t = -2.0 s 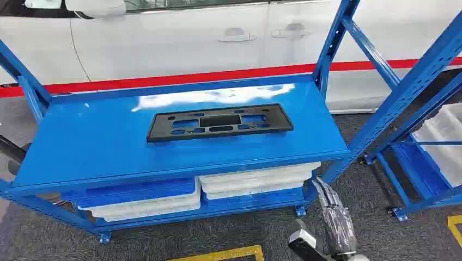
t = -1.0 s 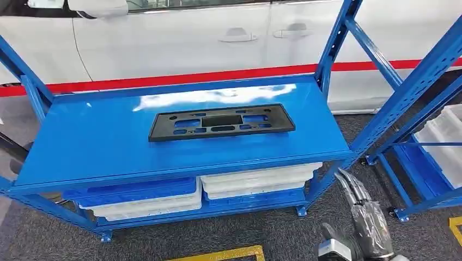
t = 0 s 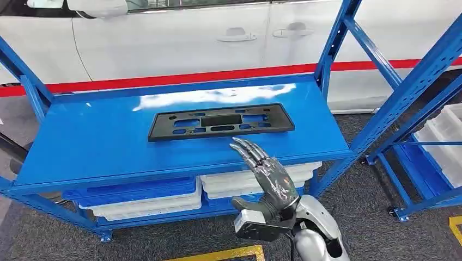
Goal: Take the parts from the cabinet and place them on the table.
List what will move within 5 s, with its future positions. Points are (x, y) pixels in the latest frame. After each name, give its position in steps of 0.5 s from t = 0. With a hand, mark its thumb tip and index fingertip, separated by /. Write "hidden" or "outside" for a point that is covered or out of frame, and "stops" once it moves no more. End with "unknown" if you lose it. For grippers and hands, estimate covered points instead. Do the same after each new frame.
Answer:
black license plate holder: (222, 122) (222, 122) (222, 122) (222, 122) (222, 122) (223, 122) (224, 122) (226, 122) (221, 125) (213, 129) (215, 136)
right robot hand: (234, 200)/(230, 145) (226, 194)/(219, 143) (223, 188)/(214, 138) (221, 185)/(212, 134) (214, 185)/(204, 136) (214, 172)/(207, 130) (216, 170)/(209, 130) (218, 168)/(210, 129) (229, 170)/(221, 131) (241, 173)/(233, 135) (235, 174)/(227, 136)

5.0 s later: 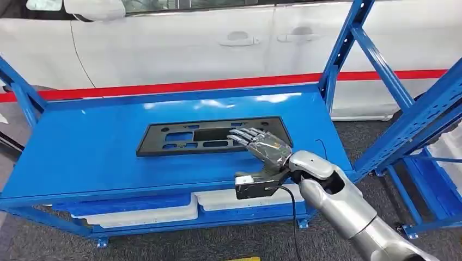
black license plate holder: (215, 136) (212, 143) (222, 146) (222, 146) (223, 146) (224, 146) (225, 146) (226, 146) (229, 142) (230, 139) (230, 135)
right robot hand: (235, 174)/(227, 136) (239, 177)/(230, 138) (236, 182)/(224, 142) (235, 186)/(223, 149) (237, 189)/(224, 151) (239, 185)/(226, 147) (247, 176)/(231, 139) (258, 164)/(245, 128) (279, 148)/(270, 123) (284, 143)/(278, 127) (284, 142)/(277, 127)

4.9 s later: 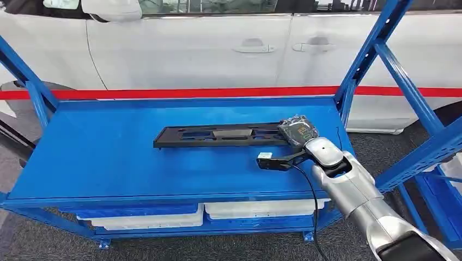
black license plate holder: (231, 135) (228, 135) (194, 138) (192, 138) (188, 140) (178, 151) (172, 159) (177, 149) (179, 150) (181, 148) (182, 148)
right robot hand: (284, 142)/(278, 127) (282, 142)/(275, 128) (264, 145)/(253, 127) (266, 144)/(255, 126) (265, 146)/(255, 128) (264, 154)/(253, 134) (266, 158)/(253, 138) (272, 154)/(260, 135) stops

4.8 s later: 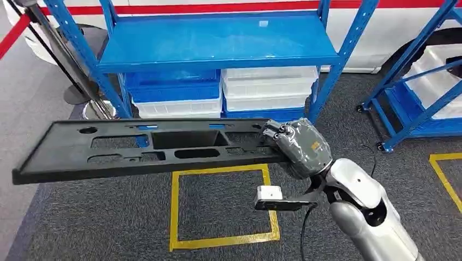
black license plate holder: (182, 146) (183, 150) (184, 153) (186, 157) (191, 163) (196, 162) (197, 160) (182, 158) (179, 156) (179, 154) (192, 153)
right robot hand: (274, 154)/(262, 134) (274, 158)/(262, 138) (273, 163)/(261, 143) (273, 168)/(261, 148) (274, 177)/(262, 157) (283, 182)/(272, 162) (287, 184)/(276, 164) (273, 173)/(260, 152) (268, 169)/(255, 148) (265, 167)/(252, 146) (279, 175)/(267, 152)

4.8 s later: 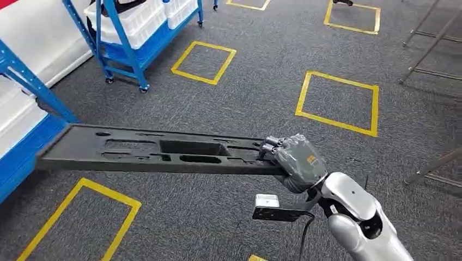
black license plate holder: (187, 151) (199, 154) (210, 157) (213, 164) (217, 161) (221, 155) (223, 150) (228, 145) (235, 134) (238, 124) (235, 115)
right robot hand: (274, 170)/(261, 148) (286, 182)/(274, 159) (298, 194)/(287, 169) (307, 202)/(296, 176) (308, 201)/(299, 174) (309, 197)/(301, 170) (312, 194)/(302, 167) (317, 193)/(309, 164) (323, 188)/(315, 157) (323, 181)/(314, 151) (317, 171)/(309, 142)

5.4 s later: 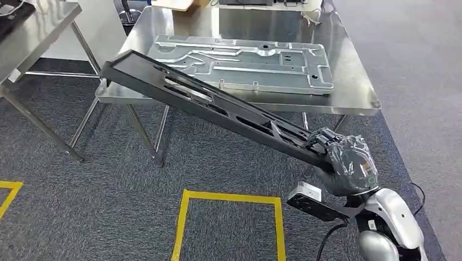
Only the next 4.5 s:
black license plate holder: (235, 115) (229, 117) (223, 118) (217, 119) (219, 121) (216, 120) (215, 131) (204, 139) (197, 145) (190, 150)
right robot hand: (317, 169)/(309, 141) (312, 168)/(303, 140) (307, 166)/(298, 139) (302, 164)/(292, 138) (301, 165)/(291, 138) (299, 163)/(289, 138) (295, 158)/(283, 133) (283, 154)/(270, 132) (273, 150)/(260, 130) (264, 148)/(253, 129)

